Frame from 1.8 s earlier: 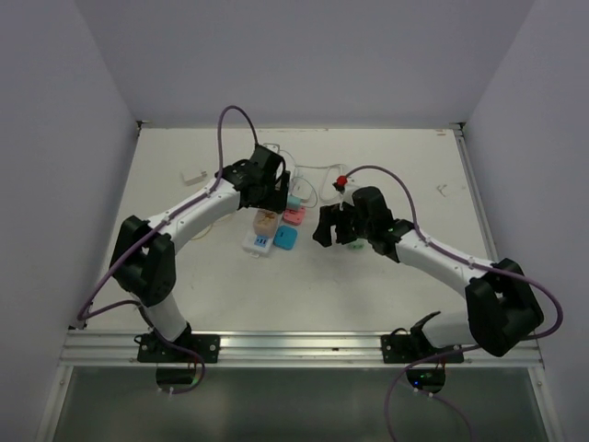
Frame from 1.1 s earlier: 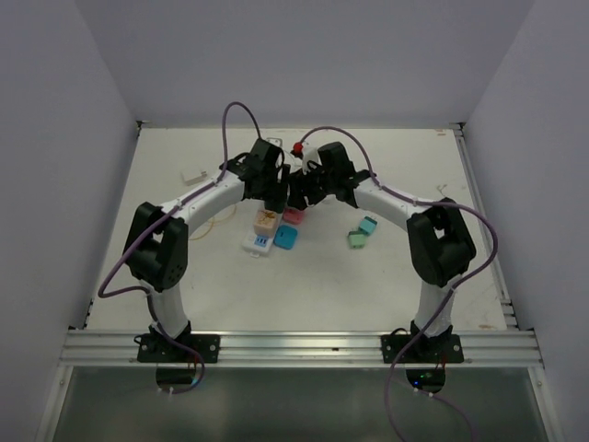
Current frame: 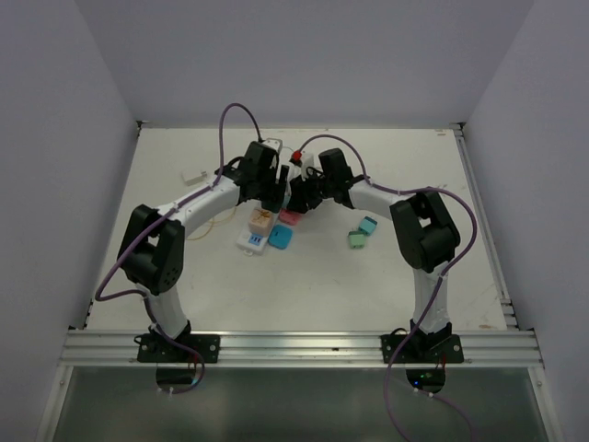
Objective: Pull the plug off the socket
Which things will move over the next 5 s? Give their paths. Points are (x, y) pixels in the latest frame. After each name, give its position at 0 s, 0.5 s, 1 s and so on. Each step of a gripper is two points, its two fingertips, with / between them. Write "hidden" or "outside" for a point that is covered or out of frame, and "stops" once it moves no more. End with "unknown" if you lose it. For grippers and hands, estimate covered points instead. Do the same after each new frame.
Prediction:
robot's left gripper: (257, 192)/(281, 197) (257, 192)/(280, 198) (257, 200)/(278, 207) (261, 200)/(278, 205) (265, 201)/(282, 207) (271, 204)/(288, 209) (262, 198)/(280, 203) (257, 197)/(275, 202) (255, 198)/(273, 203) stops
robot's right gripper: (287, 209)/(294, 202) (287, 210)/(293, 204) (288, 210)/(293, 205) (287, 212)/(293, 206) (293, 215)/(299, 209) (302, 218)/(308, 213) (313, 223)/(313, 222) (294, 217)/(305, 207) (283, 211)/(293, 200) (282, 211)/(288, 204) (283, 212)/(288, 206)

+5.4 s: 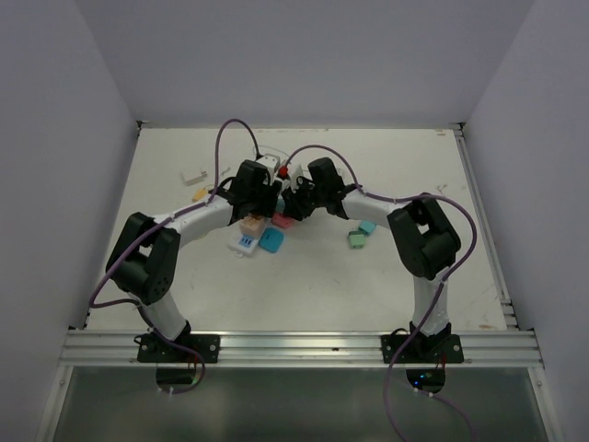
white power strip: (260, 214) (260, 214) (256, 210) (253, 213) (250, 217) (250, 218) (250, 218) (251, 217) (264, 217) (289, 220) (304, 224)
light teal plug: (283, 205) (291, 213) (303, 220) (362, 189) (357, 210) (352, 218) hidden hidden hidden hidden hidden
blue square plug: (271, 240) (271, 239) (267, 234) (265, 237) (262, 241) (262, 243) (262, 243) (263, 242) (277, 239) (299, 239) (313, 240)
pink square plug: (283, 218) (283, 215) (276, 210) (274, 213) (271, 217) (271, 218) (271, 218) (271, 217) (285, 215) (305, 215) (318, 217)
white square plug: hidden (291, 192) (285, 187) (284, 190) (280, 194) (280, 195) (280, 195) (280, 194) (291, 190) (311, 189) (322, 190)
peach cube adapter: (252, 226) (253, 225) (248, 221) (245, 224) (241, 228) (241, 231) (241, 231) hidden (253, 228) (273, 232) (288, 236)
dark green cube adapter: hidden hidden hidden hidden hidden (252, 204) (252, 204) (253, 204) (264, 203) (282, 205) (295, 208)
white cube adapter: (273, 178) (273, 178) (267, 172) (264, 175) (260, 179) (260, 180) (260, 180) (260, 180) (269, 178) (287, 182) (300, 184)
white power cord: hidden hidden (318, 181) (318, 181) (318, 182) (318, 182) (318, 182) (318, 182) (322, 183) (337, 184) (347, 186)
robot's left gripper: (254, 202)/(272, 207) (254, 202)/(271, 207) (247, 199)/(265, 202) (245, 201)/(263, 204) (242, 206)/(260, 210) (231, 216)/(260, 222) (224, 223)/(254, 226) (234, 234)/(253, 235) (248, 232)/(266, 232) (275, 237)/(289, 232) (286, 241)/(297, 236)
robot's right gripper: (286, 213)/(290, 207) (294, 219)/(298, 213) (306, 227)/(311, 221) (358, 196)/(366, 196) (351, 196)/(366, 201) (340, 198)/(360, 204) (314, 225)/(335, 224) (307, 229)/(326, 230) (299, 232)/(318, 236) (293, 233)/(313, 236) (301, 231)/(320, 233)

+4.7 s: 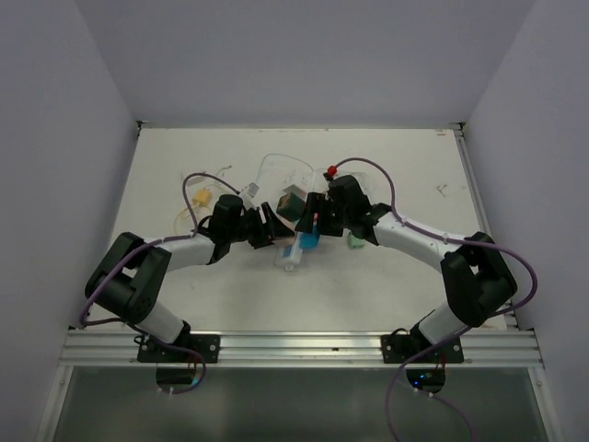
white power strip: (300, 222) (309, 225) (313, 226) (308, 223) (300, 220) (293, 219) (286, 219) stops
blue square plug: (309, 239) (317, 241) (321, 242) (323, 236) (351, 233) (383, 237) (393, 243) stops
white square plug: (320, 189) hidden hidden (325, 185) (322, 185) (316, 185) (309, 185) stops
peach cube adapter: (283, 234) (293, 237) (298, 238) (295, 236) (290, 233) (284, 232) (276, 232) stops
dark green cube adapter: (291, 206) (299, 209) (303, 211) (299, 209) (293, 207) (287, 206) (279, 206) stops
white cube adapter: (295, 183) (304, 185) (308, 187) (303, 185) (296, 183) (289, 182) (283, 182) stops
robot's left gripper: (281, 239)/(293, 234) (294, 242)/(305, 236) (296, 243)/(307, 237) (291, 242)/(304, 237) (284, 238)/(298, 233) (277, 238)/(292, 233) (268, 238)/(283, 233) stops
robot's right gripper: (297, 228)/(315, 230) (306, 232)/(325, 234) (318, 235)/(322, 236) (318, 235)/(323, 236) (345, 218)/(349, 220) (383, 231)/(386, 234) (391, 227)/(406, 246) (382, 206)/(403, 225) (320, 196)/(342, 206) (301, 197)/(323, 206) (295, 203)/(314, 211)

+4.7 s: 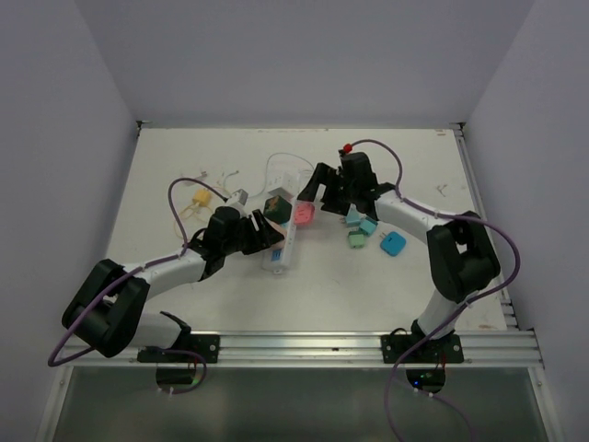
pink square plug: (304, 214) (304, 214) (303, 212) (306, 209) (382, 191) (393, 198) (396, 205) stops
white square plug: (306, 187) (306, 187) (306, 186) (299, 184) (293, 182) (294, 182) (294, 182) (295, 184) (297, 185) (300, 185) (308, 178)
white cube adapter: (281, 186) (281, 186) (280, 186) (273, 184) (267, 183) (267, 183) (267, 183) (269, 184) (271, 185) stops
robot's right gripper: (299, 197)/(321, 207) (296, 207)/(311, 213) (302, 209)/(306, 211) (307, 206)/(310, 208) (378, 187)/(381, 190) (394, 193)/(396, 197) (400, 193)/(413, 213) (331, 167)/(350, 179) (296, 183)/(313, 192) (296, 188)/(299, 190) (307, 178)/(310, 180)

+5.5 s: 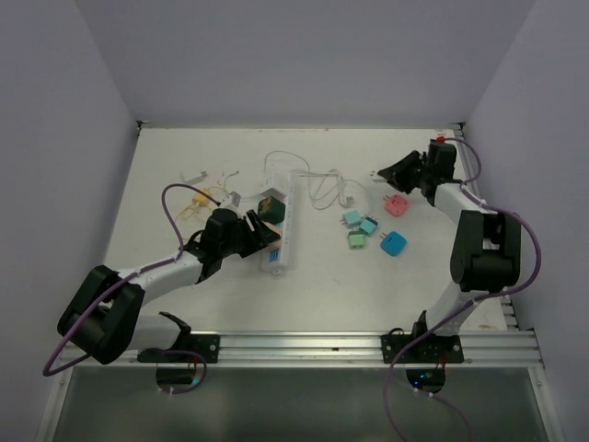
white power strip: (282, 222) (282, 222) (283, 221) (292, 216) (294, 214) (294, 212) (295, 211) (291, 213) (287, 215) (306, 202) (309, 202)
peach cube adapter: (271, 237) (271, 237) (272, 235) (279, 229) (282, 227) (285, 227) (286, 227) (283, 229) (275, 231) (257, 222) (245, 231)
dark green cube adapter: (271, 210) (271, 210) (273, 209) (280, 204) (282, 201) (285, 200) (284, 200) (278, 203) (274, 205) (297, 189) (298, 191)
white cube adapter: (275, 186) (275, 186) (276, 185) (282, 180) (285, 178) (287, 177) (283, 176) (276, 179) (271, 182) (298, 166) (297, 167)
white power cord: (326, 188) (326, 188) (327, 188) (328, 185) (329, 183) (329, 182) (327, 182) (323, 182) (320, 181) (335, 173) (335, 172)
robot's left gripper: (263, 243)/(277, 237) (264, 243)/(278, 237) (266, 242)/(280, 236) (272, 237)/(286, 230) (276, 234)/(290, 227) (279, 234)/(293, 227) (280, 233)/(294, 226) (278, 235)/(292, 227) (271, 242)/(284, 232) (253, 229)/(265, 219) (234, 236)/(251, 229)
robot's right gripper: (379, 174)/(381, 177) (376, 175)/(379, 180) (385, 172)/(402, 188) (326, 215)/(348, 224) (292, 240)/(315, 246) (286, 246)/(304, 251) (288, 246)/(295, 248) (288, 247)/(296, 249) (286, 251)/(293, 253) (302, 233)/(309, 236) (309, 233)/(317, 235)

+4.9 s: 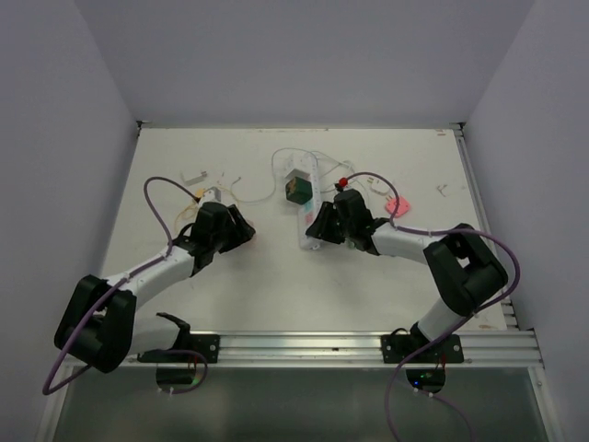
white power strip: (309, 202) (308, 202) (309, 206) (311, 211) (313, 216) (313, 217) (314, 220) (314, 228) (313, 230) (310, 232) (331, 222)
dark green cube adapter: (298, 191) (296, 192) (295, 198) (297, 204) (299, 209) (300, 211) (300, 215) (298, 221) (297, 223) (294, 226) (286, 232)
white cube adapter: (297, 167) (293, 169) (290, 175) (291, 180) (292, 186) (293, 187) (293, 190) (293, 195) (291, 197) (287, 200) (313, 189)
white power cord: (335, 172) (332, 172) (328, 174) (328, 175) (328, 176) (329, 176) (329, 176) (329, 176) (328, 176) (325, 177) (355, 177)
robot's left gripper: (237, 238)/(253, 230) (225, 224)/(243, 218) (225, 225)/(252, 217) (245, 209)/(271, 200) (278, 214)/(300, 202) (289, 213)/(303, 203) (290, 219)/(302, 210) (289, 223)/(302, 214) (288, 224)/(301, 215) (283, 228)/(295, 219) (276, 230)/(286, 221)
robot's right gripper: (309, 233)/(317, 235) (309, 234)/(317, 236) (313, 239)/(321, 240) (317, 245)/(326, 244) (320, 249)/(328, 248) (320, 251)/(328, 250) (311, 257)/(331, 256) (304, 237)/(318, 237) (310, 238)/(319, 238) (308, 242)/(317, 241) (325, 231)/(334, 231)

